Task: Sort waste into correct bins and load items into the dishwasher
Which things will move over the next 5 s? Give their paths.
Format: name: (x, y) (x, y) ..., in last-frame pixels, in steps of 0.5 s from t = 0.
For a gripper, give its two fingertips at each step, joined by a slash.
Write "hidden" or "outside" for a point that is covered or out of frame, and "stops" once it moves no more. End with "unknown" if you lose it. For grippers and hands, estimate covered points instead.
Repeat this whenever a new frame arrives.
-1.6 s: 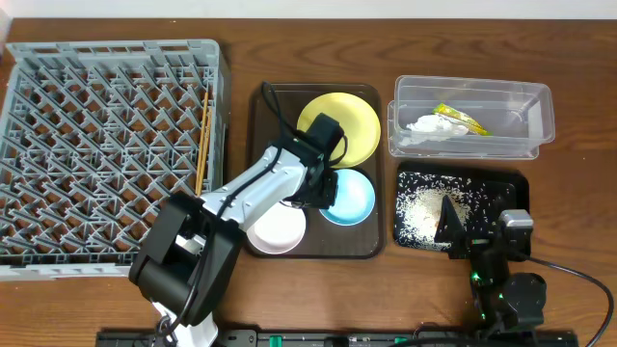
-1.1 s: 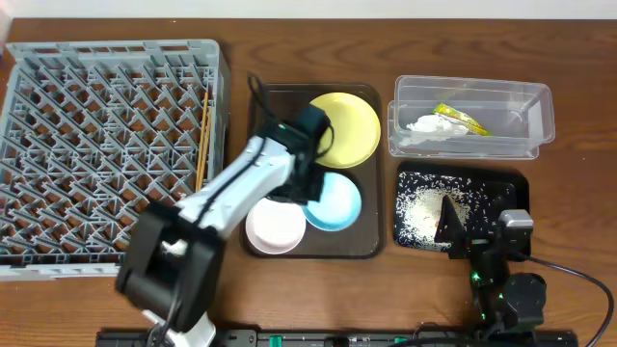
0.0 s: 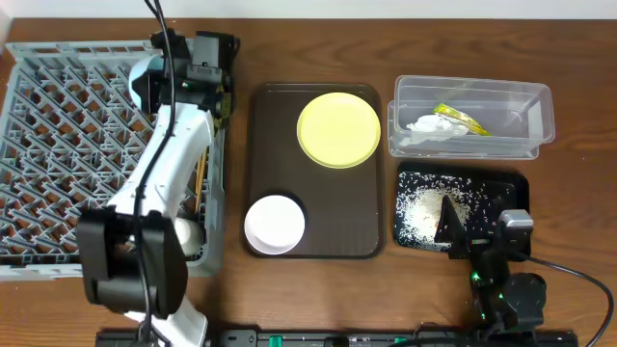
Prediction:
light blue bowl: (151, 84) (166, 92) (181, 100) (184, 112) stops
pale pink bowl: (275, 225) (275, 225) (275, 225) (275, 225) (275, 225) (275, 225) (275, 225) (252, 195) (153, 147) (150, 154) (151, 158)
left gripper: (138, 85)/(135, 94) (148, 90)/(147, 99) (159, 94)/(159, 104) (194, 106)/(190, 119) (225, 149)/(211, 159) (255, 201)/(230, 205) (265, 229)/(237, 231) (243, 201)/(228, 204) (133, 149)/(135, 162) (131, 154)/(134, 165) (133, 157)/(136, 167)

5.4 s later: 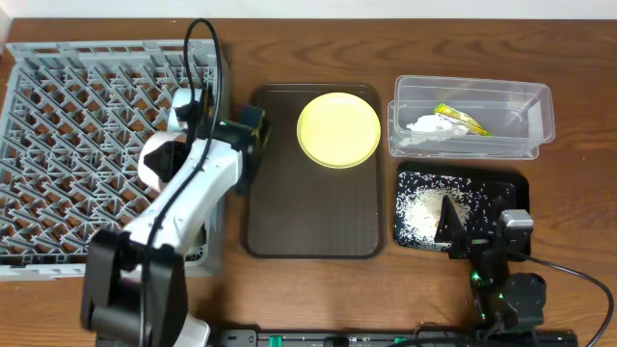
pale pink bowl: (161, 161) (147, 151) (146, 149) (152, 148) (152, 151) (137, 160) (139, 155) (152, 158) (155, 161) (150, 166) (150, 170)
left gripper: (147, 157)/(149, 168) (122, 163)/(133, 184) (122, 154)/(127, 173) (136, 153)/(121, 171) (143, 162)/(129, 179) (137, 171)/(130, 180) (121, 147)/(124, 158) (137, 147)/(141, 158) (139, 155)/(143, 165) (135, 160)/(139, 170) (157, 162)/(158, 170)

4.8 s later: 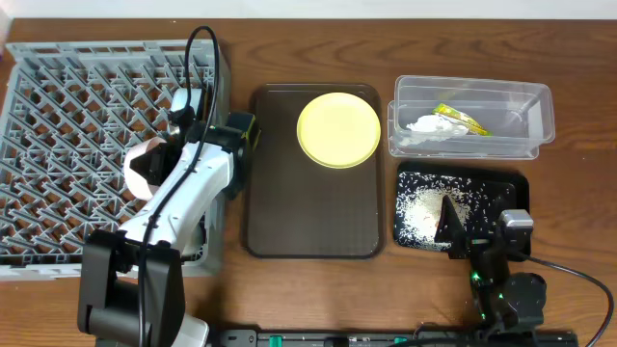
pale pink bowl: (147, 169) (156, 171) (166, 174) (169, 174) (169, 174) (169, 174) hidden hidden (169, 174) stops
yellow plate: (338, 130) (338, 130) (338, 130) (338, 130) (338, 130) (341, 137) (248, 109) (160, 91) (101, 92) (107, 108) (126, 111)
left gripper: (132, 163)/(137, 173) (206, 161)/(200, 165) (280, 159)/(262, 157) (316, 132)/(291, 135) (318, 143)/(292, 146) (312, 145)/(298, 148) (217, 110)/(207, 114) (129, 90)/(120, 94) (70, 93)/(61, 98) (84, 88)/(76, 93) (104, 81)/(96, 86)

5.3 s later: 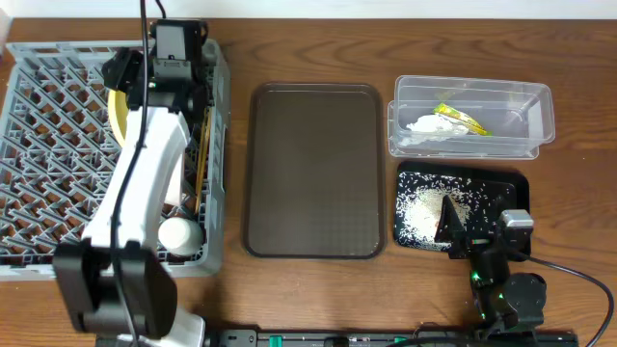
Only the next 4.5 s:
left gripper: (115, 77)/(106, 82) (201, 135)/(145, 120) (225, 204)/(166, 183) (234, 192)/(175, 182) (250, 203)/(195, 190) (257, 207)/(206, 197) stops

